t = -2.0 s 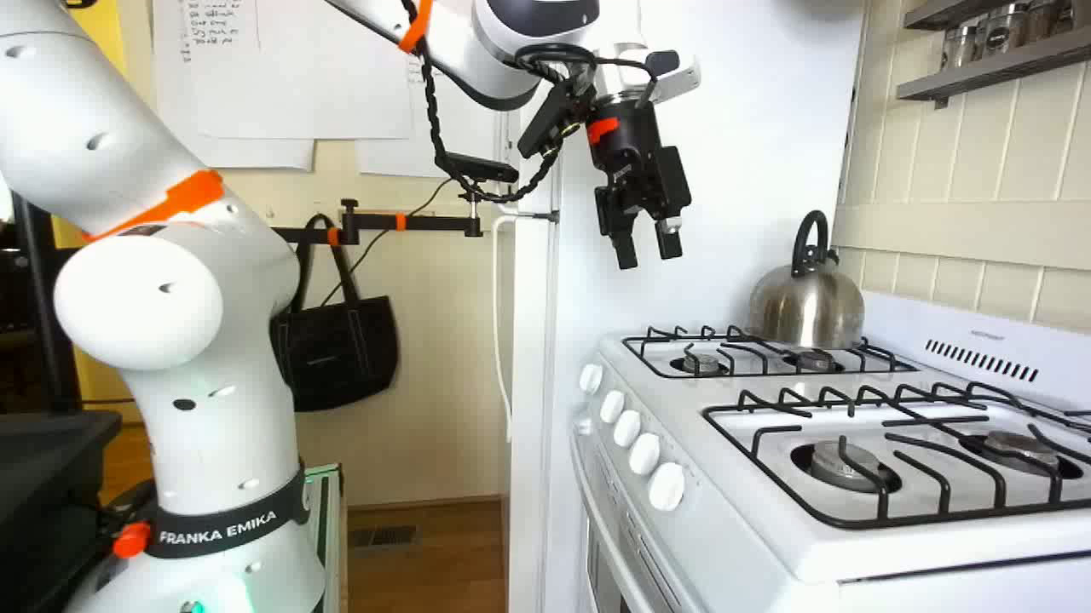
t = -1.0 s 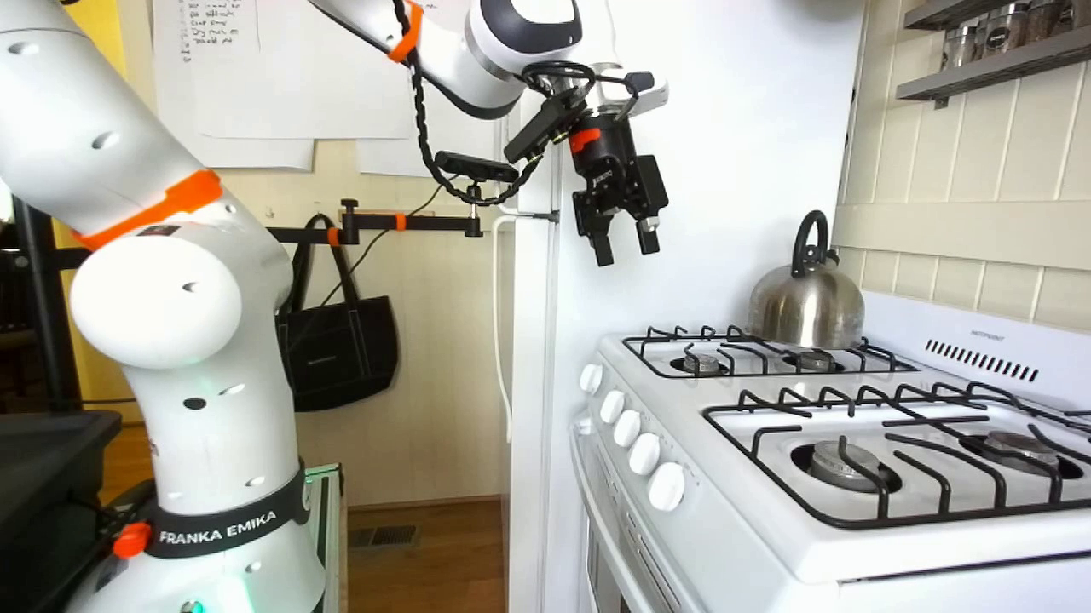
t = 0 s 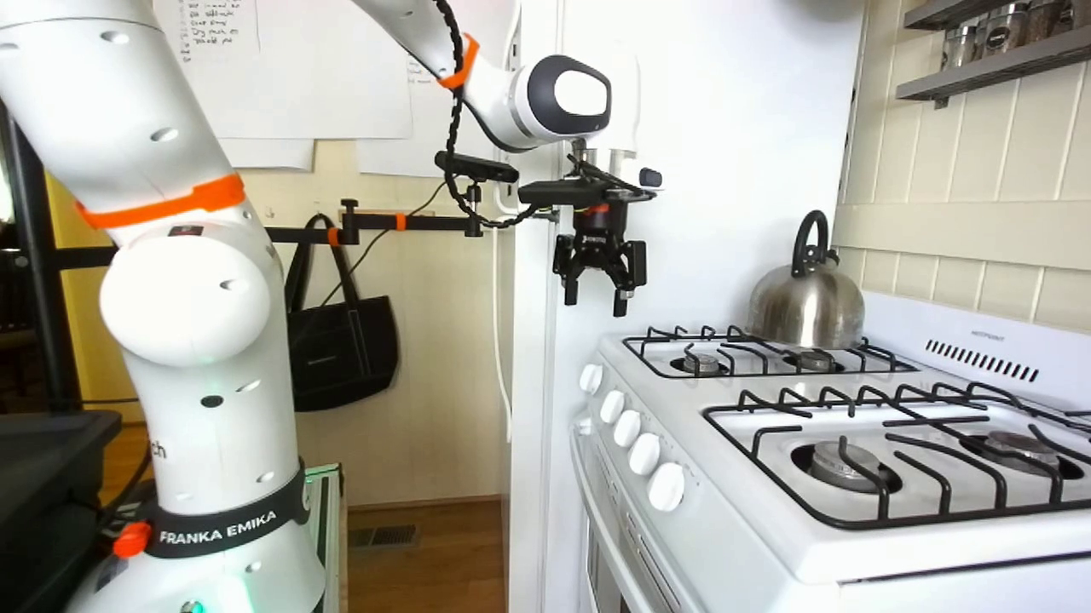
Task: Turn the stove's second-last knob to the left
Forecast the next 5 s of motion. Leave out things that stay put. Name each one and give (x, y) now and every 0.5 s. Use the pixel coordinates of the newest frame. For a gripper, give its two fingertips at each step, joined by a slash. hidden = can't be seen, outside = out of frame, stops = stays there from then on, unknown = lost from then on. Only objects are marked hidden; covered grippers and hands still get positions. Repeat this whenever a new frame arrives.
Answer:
gripper: (619, 317)/(573, 307) (618, 318)/(572, 308) (592, 332)/(553, 315) (587, 344)/(550, 326) (588, 343)/(552, 325) (579, 363)/(547, 342) (586, 378)/(562, 354) (594, 393)/(574, 367) (599, 405)/(588, 378) (610, 420)/(609, 393) (627, 440)/(627, 412)

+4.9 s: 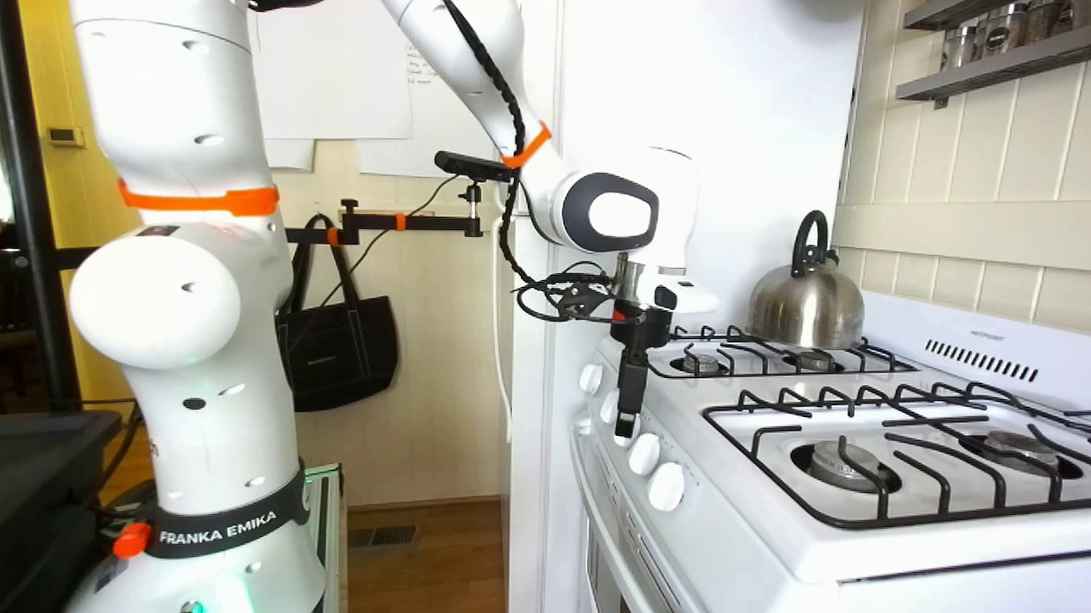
gripper: (622, 435)/(623, 407) (630, 441)/(630, 413) (633, 442)/(634, 410) (632, 441)/(633, 406) (627, 449)/(624, 415) (629, 452)/(626, 436) (633, 455)/(629, 430) (634, 451)/(633, 445) stops

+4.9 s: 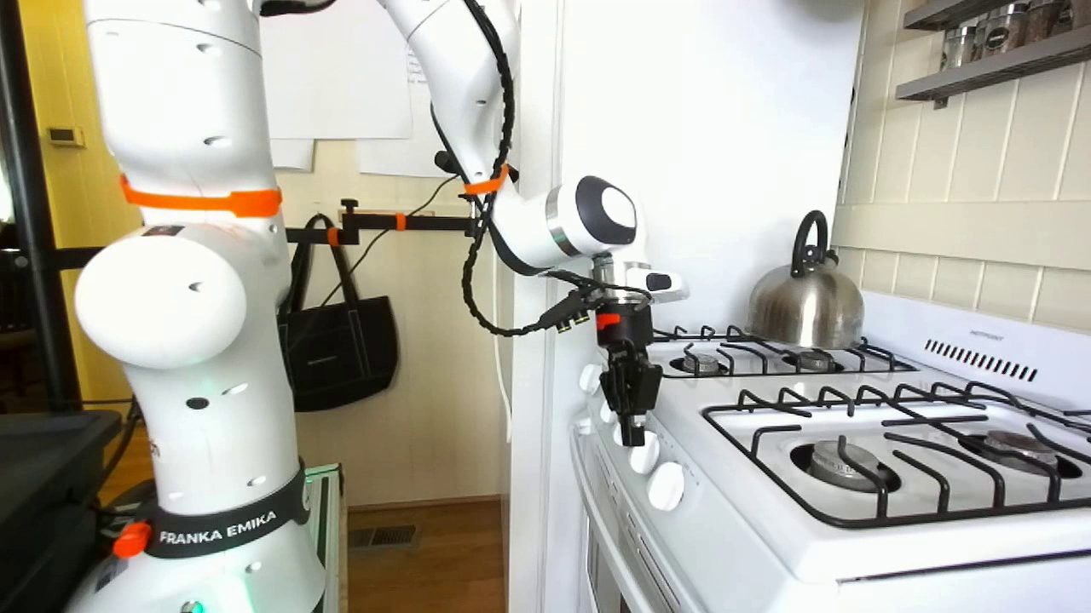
gripper: (637, 445)/(632, 445) (638, 444)/(632, 444) (638, 443)/(632, 444) (657, 422)/(649, 425) (661, 416)/(634, 428) (670, 397)/(623, 419) (639, 406)/(600, 416) (614, 407)/(594, 408) (616, 399)/(606, 397) stops

